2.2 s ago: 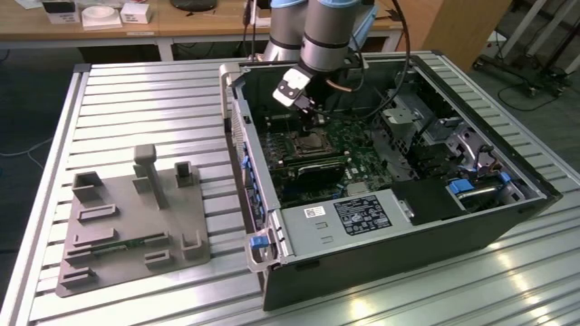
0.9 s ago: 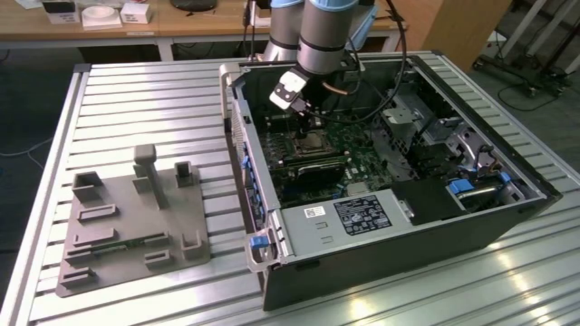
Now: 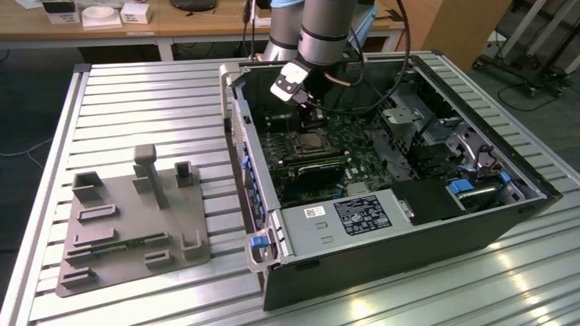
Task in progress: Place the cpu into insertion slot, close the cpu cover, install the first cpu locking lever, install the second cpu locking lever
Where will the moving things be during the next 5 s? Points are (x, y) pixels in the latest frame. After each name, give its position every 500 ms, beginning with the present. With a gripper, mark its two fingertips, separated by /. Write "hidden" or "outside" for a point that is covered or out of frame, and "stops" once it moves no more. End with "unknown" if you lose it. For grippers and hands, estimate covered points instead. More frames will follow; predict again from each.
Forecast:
gripper: (303, 135)/(303, 134) (303, 133)/(303, 133) (302, 133)/(302, 133) (302, 133)/(302, 133) (302, 134)/(302, 133) (299, 134)/(299, 134) (295, 134)/(295, 134) (293, 135)/(293, 135) (293, 135)/(293, 135) stops

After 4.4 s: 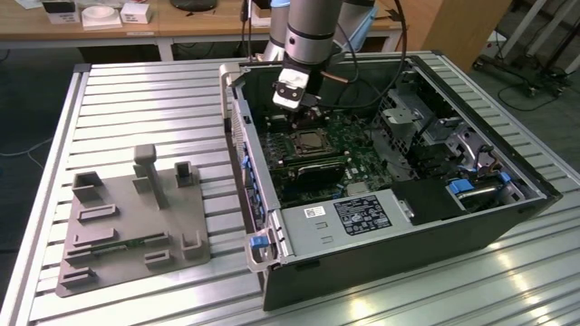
gripper: (293, 135)/(292, 135) (289, 136)/(289, 135) (286, 136)/(286, 136) (283, 135)/(283, 135) (283, 134)/(283, 134) stops

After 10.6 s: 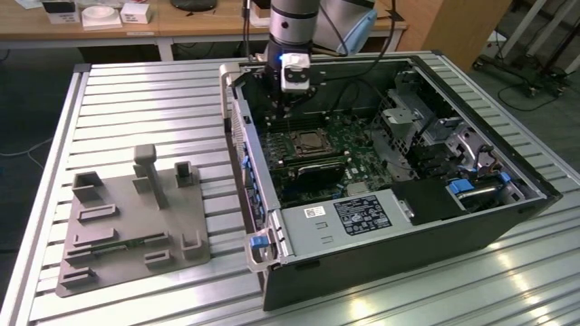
metal cpu locking lever: (285, 120) (288, 119) (291, 119) (294, 119) (298, 120) (302, 121) stops

